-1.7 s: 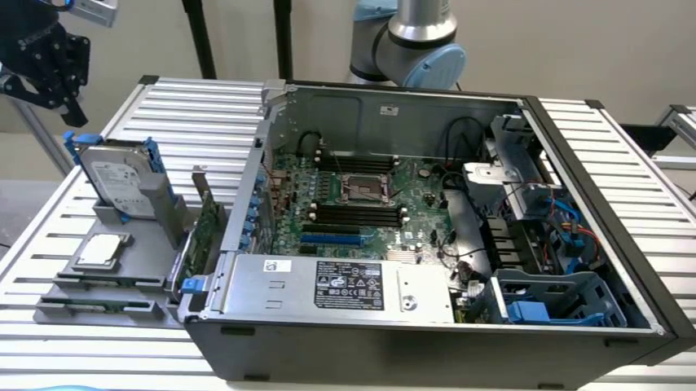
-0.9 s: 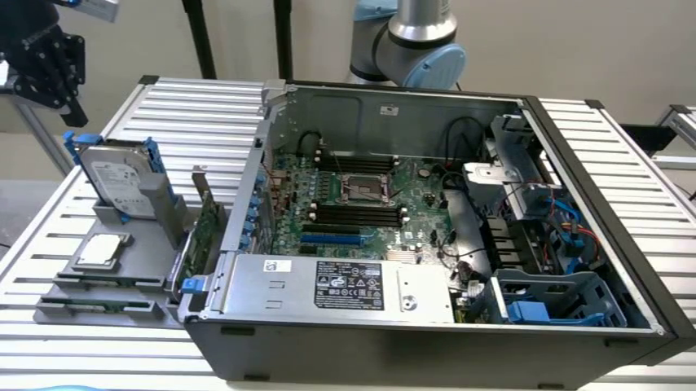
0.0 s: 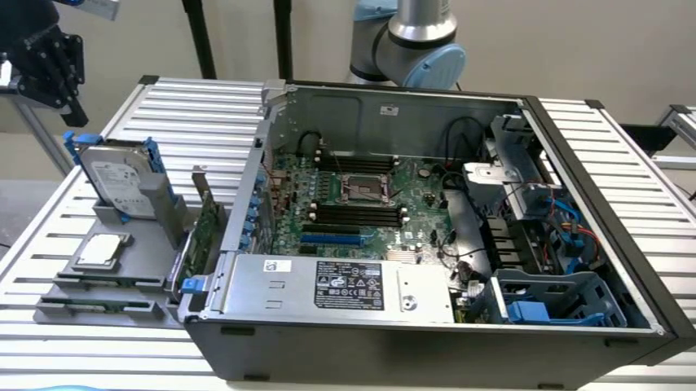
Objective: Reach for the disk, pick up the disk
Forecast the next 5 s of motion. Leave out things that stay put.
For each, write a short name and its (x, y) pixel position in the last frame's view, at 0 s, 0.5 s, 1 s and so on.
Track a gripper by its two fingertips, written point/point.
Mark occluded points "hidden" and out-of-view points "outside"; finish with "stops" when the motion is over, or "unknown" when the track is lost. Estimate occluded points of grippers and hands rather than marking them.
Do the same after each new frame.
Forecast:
gripper: (81, 125)/(80, 126) (84, 121)/(77, 130) (89, 118)/(74, 135) (93, 121)/(76, 142) (95, 127)/(80, 147) (98, 132)/(83, 153) (101, 137)/(86, 158) (104, 142)/(89, 163) (106, 147)/(91, 168) stops

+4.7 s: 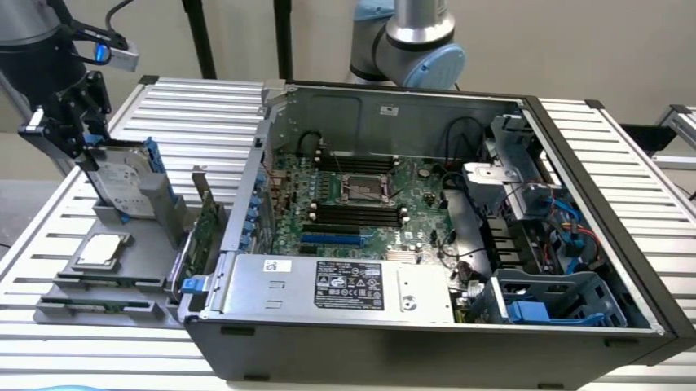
hard disk in blue caddy: (126, 179) (126, 179) (126, 179) (126, 179) (126, 179) (126, 179) (126, 179) (126, 178) (125, 176) (123, 168) (119, 156)
gripper: (107, 149)/(93, 170) (107, 149)/(93, 170) (105, 153)/(96, 167) (105, 155)/(97, 166) (104, 157)/(96, 168) (104, 157)/(96, 168) (104, 157)/(96, 168) (103, 157)/(96, 168) (102, 153)/(94, 164) (97, 143)/(89, 154) (91, 130)/(83, 141)

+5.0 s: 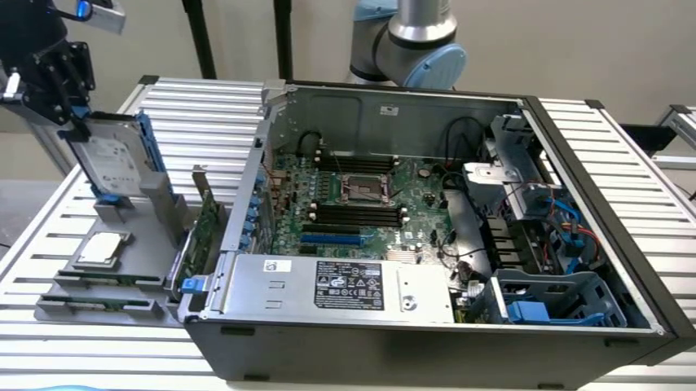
hard disk in blue caddy: (119, 156) (115, 145) (114, 134) (115, 123) (118, 112) (128, 101) (141, 90) (154, 78) (167, 66) (185, 59) (204, 55)
gripper: (91, 130)/(83, 141) (86, 117)/(77, 128) (81, 103)/(72, 114) (82, 90)/(72, 100) (89, 80)/(79, 91) (98, 69)/(89, 80) (112, 56)/(103, 67) (126, 43)/(118, 53) (140, 27)/(132, 37) (155, 12)/(147, 22) (174, 4)/(167, 15)

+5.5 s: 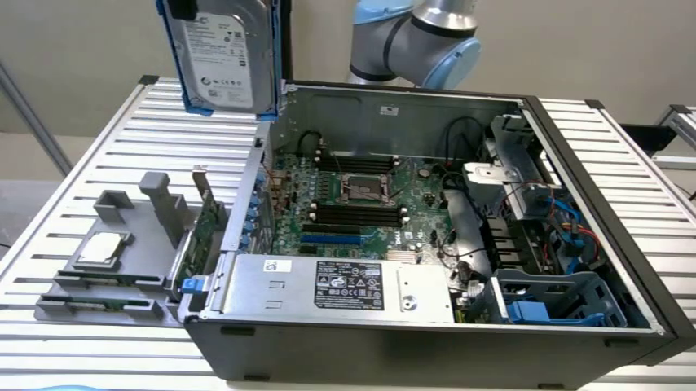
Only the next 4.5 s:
hard disk in blue caddy: (223, 50) (243, 55) (260, 61) (276, 67) (296, 74) (316, 81) (336, 87) (359, 95) (385, 101) (413, 106)
gripper: (194, 6)/(188, 17) (215, 11)/(209, 22) (231, 17)/(226, 29) (247, 24)/(243, 36) (264, 31)/(260, 43) (282, 38)/(280, 51) (303, 45)/(301, 58) (327, 51)/(327, 66) (354, 57)/(355, 72) (382, 63)/(384, 78)

